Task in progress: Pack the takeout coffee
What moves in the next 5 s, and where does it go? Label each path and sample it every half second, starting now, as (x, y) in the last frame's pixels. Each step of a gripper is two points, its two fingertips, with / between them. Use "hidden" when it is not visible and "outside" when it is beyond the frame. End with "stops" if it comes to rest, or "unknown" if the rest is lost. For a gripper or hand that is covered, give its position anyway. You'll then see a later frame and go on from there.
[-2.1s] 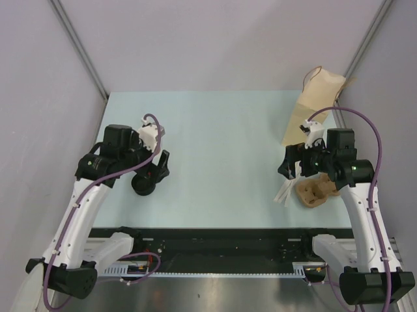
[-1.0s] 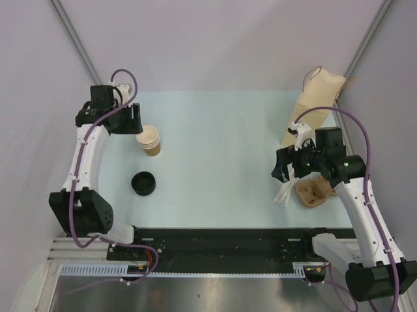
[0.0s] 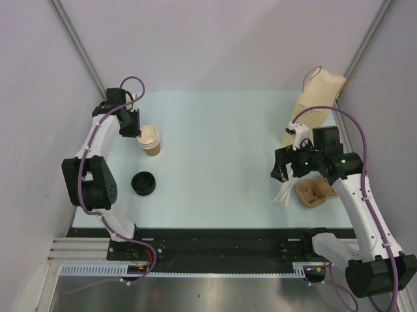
single brown paper cup: (149, 138) (150, 140) (152, 141) (156, 145) (156, 146) (158, 147) (159, 148) (160, 148) (160, 148) (160, 148) (159, 140)
stack of paper cups: (150, 142) (152, 144) (154, 146) (158, 149) (159, 150) (161, 151) stops
robot's left gripper: (136, 136)/(141, 136) (138, 136)/(138, 136) (141, 136)/(141, 136) (146, 142)/(146, 142) (146, 144)/(146, 144) (147, 145)/(147, 145) (148, 145)/(148, 145) (148, 145)/(148, 145) (149, 145)/(149, 145) (149, 145)/(149, 145) (148, 138)/(148, 138)
robot's right gripper: (272, 174)/(290, 166) (271, 175)/(290, 167) (261, 174)/(277, 164) (220, 150)/(227, 146) (181, 151)/(183, 151) (174, 149)/(174, 149) (170, 151)/(170, 151) stops

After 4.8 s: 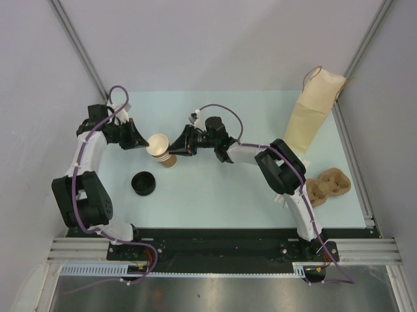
single brown paper cup: (160, 148) (158, 130) (165, 134) (196, 173) (206, 179) (208, 181) (213, 185) stops
robot's left gripper: (149, 145)/(149, 145) (146, 127)/(146, 127) (153, 130)/(153, 130) (190, 166)/(190, 166) (199, 169)/(199, 169) (200, 171)/(200, 171) (207, 176)/(207, 176) (196, 163)/(208, 173) (137, 165)/(152, 173) (142, 184)/(149, 188) (148, 182)/(153, 185)
robot's right gripper: (167, 150)/(169, 153) (170, 150)/(174, 153) (184, 130)/(191, 134) (231, 143)/(244, 138) (245, 153)/(259, 150) stops

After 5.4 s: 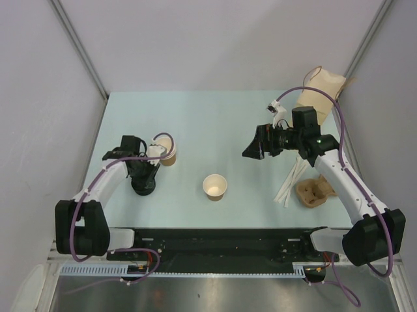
black plastic lid: (143, 183) (143, 183) (141, 178) (141, 177) (139, 174) (144, 171) (179, 162) (199, 168) (204, 176) (203, 178) (202, 180)
robot's left gripper: (150, 184)/(153, 186) (151, 185)/(152, 186) (150, 183)/(150, 183) (150, 181)/(150, 181) (148, 179)/(148, 179) (149, 176)/(149, 176) (183, 171)/(183, 171) (197, 176)/(197, 176) (202, 178)/(202, 178) (200, 183)/(200, 183) (199, 185)/(199, 185)
robot's right gripper: (243, 153)/(257, 149) (243, 153)/(256, 149) (243, 152)/(257, 148) (231, 156)/(243, 151) (193, 172)/(195, 171) (186, 165)/(193, 164) (236, 148)/(247, 136) (244, 170)/(248, 147) (220, 189)/(222, 178) (217, 187)/(219, 179) (214, 188)/(215, 180)

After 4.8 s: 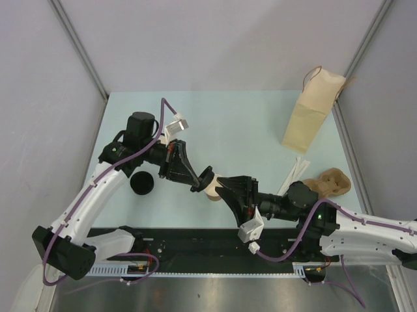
black plastic lid: (203, 179) (202, 181) (201, 182) (200, 185) (205, 184) (217, 174) (224, 179) (222, 183) (219, 183) (216, 183) (215, 184)
robot's left gripper: (200, 184)/(200, 184) (199, 186)/(199, 186) (199, 188)/(199, 188) (198, 189)/(198, 189) (199, 181)/(193, 189) (169, 139)/(182, 151) (160, 148)/(177, 152) (181, 168)/(192, 171) (187, 175)/(194, 177) stops
robot's right gripper: (215, 188)/(216, 180) (212, 185)/(212, 179) (209, 184)/(209, 180) (208, 183)/(208, 183) (213, 185)/(213, 185) (226, 165)/(226, 165) (234, 175)/(234, 175) (230, 175)/(230, 175) (225, 173)/(225, 173) (223, 175)/(223, 175) (222, 176)/(222, 176)

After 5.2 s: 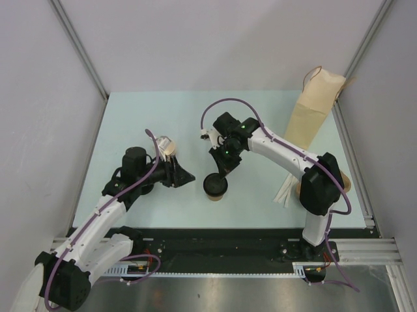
robot's left gripper: (188, 175)/(195, 177) (188, 176)/(195, 178) (188, 176)/(195, 178) (194, 177)/(199, 179) (213, 183)/(213, 183) (217, 182)/(217, 182) (218, 183)/(218, 183) (217, 183)/(217, 183) (217, 183)/(217, 183) (218, 180)/(218, 180) (215, 177)/(215, 177)
robot's right gripper: (222, 177)/(222, 177) (222, 177)/(222, 176) (219, 177)/(224, 174) (223, 167)/(234, 160) (220, 177)/(221, 177) (218, 183)/(219, 183) (219, 186)/(219, 186) (218, 187)/(218, 187) (217, 187)/(217, 187) (217, 186)/(217, 186) (216, 177)/(216, 177)

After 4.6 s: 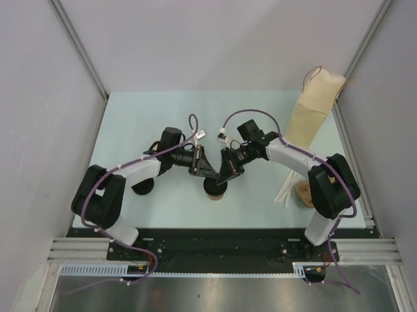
robot's left gripper: (218, 177)/(218, 177) (216, 182)/(216, 182) (217, 189)/(217, 189) (218, 188)/(218, 188) (218, 188)/(218, 188) (220, 182)/(220, 182) (220, 186)/(220, 186) (218, 193)/(218, 193) (218, 194)/(218, 194) (218, 193)/(218, 193) (213, 162)/(220, 171)
robot's right gripper: (217, 183)/(217, 183) (216, 176)/(216, 176) (214, 175)/(214, 175) (214, 178)/(214, 178) (215, 178)/(215, 178) (215, 179)/(215, 179) (215, 183)/(215, 183) (217, 187)/(217, 187) (217, 188)/(217, 188) (217, 188)/(217, 188) (221, 166)/(225, 164)

